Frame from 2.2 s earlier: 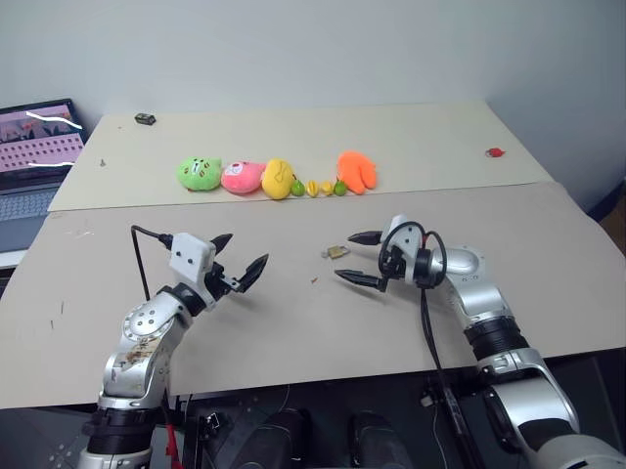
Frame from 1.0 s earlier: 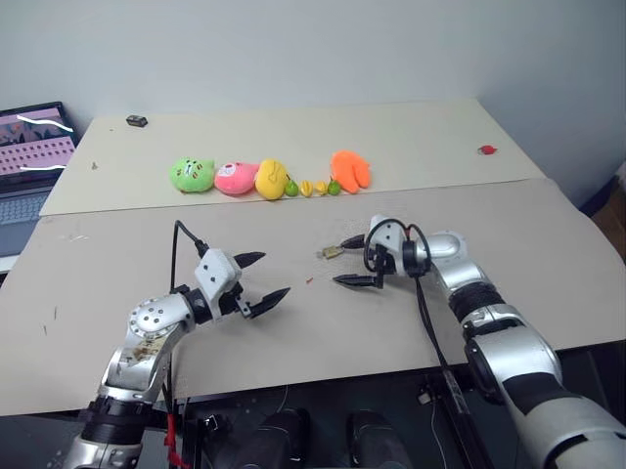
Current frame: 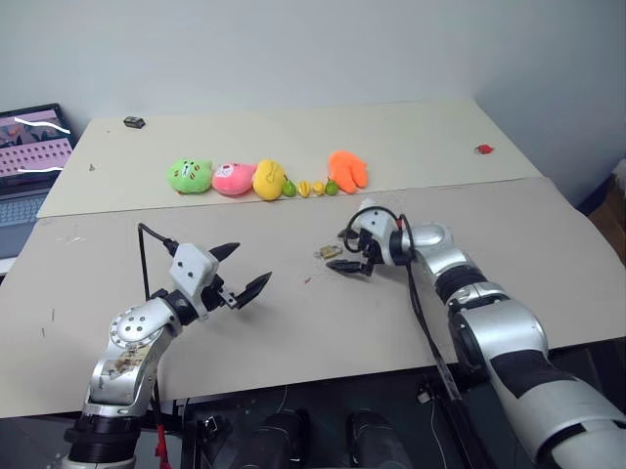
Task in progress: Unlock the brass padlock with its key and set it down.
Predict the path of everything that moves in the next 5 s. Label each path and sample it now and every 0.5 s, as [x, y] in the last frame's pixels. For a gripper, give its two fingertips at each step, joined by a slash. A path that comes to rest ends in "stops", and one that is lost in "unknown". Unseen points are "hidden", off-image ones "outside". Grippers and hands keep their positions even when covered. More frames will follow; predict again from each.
brass padlock: [331, 251] [323, 251] [319, 252] [324, 255] [328, 260] [323, 269] [320, 274] stops
small silver key: [318, 254] [311, 254] [307, 253] [311, 250] [314, 257] [307, 269] [304, 276] stops
left gripper: [240, 243]/[272, 272] [238, 240]/[272, 268] [236, 240]/[270, 268] [235, 241]/[269, 266] [250, 243]/[280, 259] [288, 260]/[306, 264] [311, 280]/[317, 283] [309, 278]/[314, 279] [307, 275]/[311, 274] stops
right gripper: [337, 235]/[326, 264] [332, 240]/[317, 267] [326, 244]/[315, 264] [326, 249]/[320, 260] [328, 253]/[325, 267] [321, 260]/[322, 278] [318, 265]/[320, 284] stops

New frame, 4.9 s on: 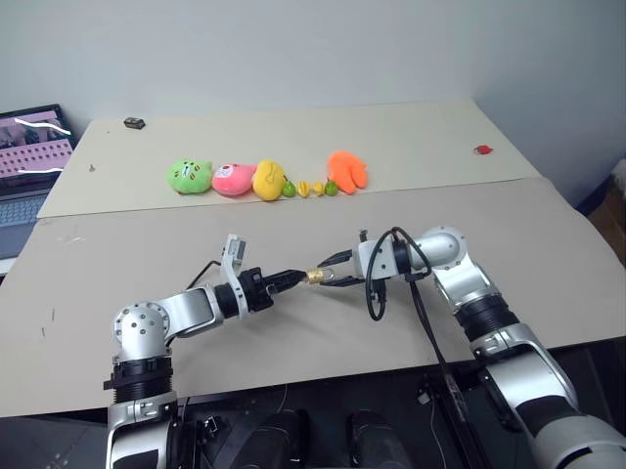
left gripper: [303, 276]/[307, 274] [303, 284]/[308, 283] [290, 278]/[294, 278] [298, 278]/[303, 278] [298, 277]/[303, 276] [303, 274]/[307, 273] [307, 273]/[310, 273] stops

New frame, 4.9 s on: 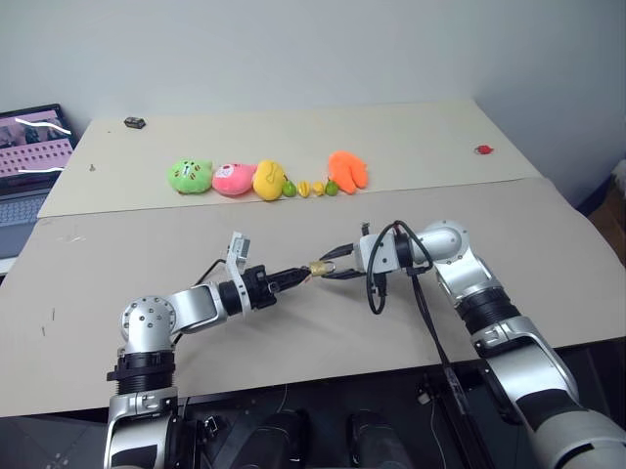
left gripper: [308, 272]/[311, 272] [309, 271]/[312, 271] [306, 273]/[312, 266] [311, 274]/[317, 269] [308, 273]/[313, 268] [310, 274]/[313, 274] [310, 276]/[312, 276] [311, 277]/[313, 278] [308, 271]/[311, 273] [299, 259]/[310, 260] [289, 266]/[294, 264]

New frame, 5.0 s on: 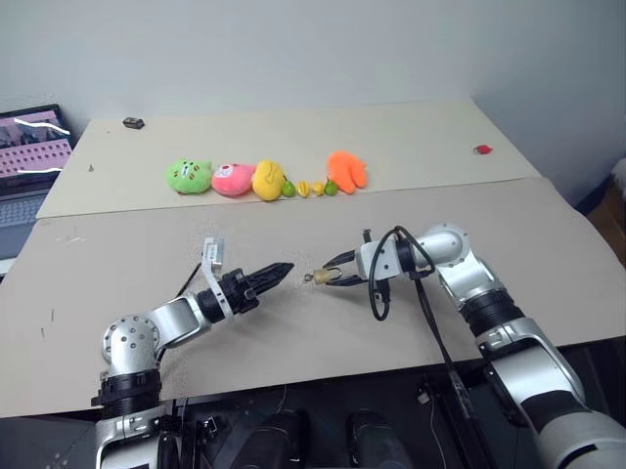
brass padlock: [327, 276] [327, 275] [328, 274] [328, 274] [326, 274] [326, 273] [326, 273] [328, 272] [327, 268] [326, 264] [324, 259]
small silver key: [309, 278] [310, 277] [310, 277] [310, 277] [308, 276] [308, 275] [308, 275] [310, 275] [309, 271] [307, 267] [306, 263]
left gripper: [289, 266]/[294, 264] [294, 275]/[299, 274] [307, 273]/[313, 269] [314, 276]/[320, 266] [320, 276]/[326, 271] [319, 275]/[322, 274] [320, 275]/[323, 274] [322, 274]/[325, 273] [321, 270]/[324, 269] [319, 267]/[322, 265] [318, 262]/[320, 261]
right gripper: [323, 267]/[326, 284] [324, 266]/[326, 283] [324, 266]/[326, 283] [324, 266]/[326, 283] [322, 265]/[324, 283] [322, 264]/[324, 281] [322, 264]/[324, 281] [319, 256]/[324, 284] [331, 258]/[335, 281] [347, 266]/[348, 272] [342, 256]/[343, 259]

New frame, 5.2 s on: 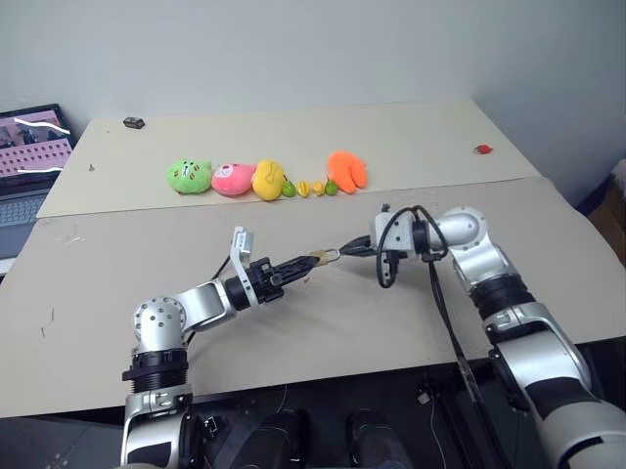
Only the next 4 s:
brass padlock: [324, 257] [321, 258] [319, 259] [317, 257] [314, 258] [305, 271] [295, 285] [296, 285] [300, 285]
small silver key: [305, 261] [303, 262] [303, 263] [301, 262] [298, 265] [290, 277] [281, 291] [282, 291] [287, 290]
left gripper: [317, 260]/[320, 259] [315, 261]/[318, 259] [314, 262]/[317, 260] [313, 261]/[316, 260] [309, 264]/[312, 262] [301, 274]/[305, 270] [279, 283]/[284, 276] [224, 275]/[240, 271] [176, 268]/[210, 264]
right gripper: [338, 250]/[339, 253] [336, 249]/[337, 252] [335, 250]/[336, 253] [335, 250]/[336, 253] [343, 252]/[344, 254] [341, 260]/[342, 263] [343, 259]/[344, 262] [366, 228]/[365, 231] [390, 187]/[389, 190]

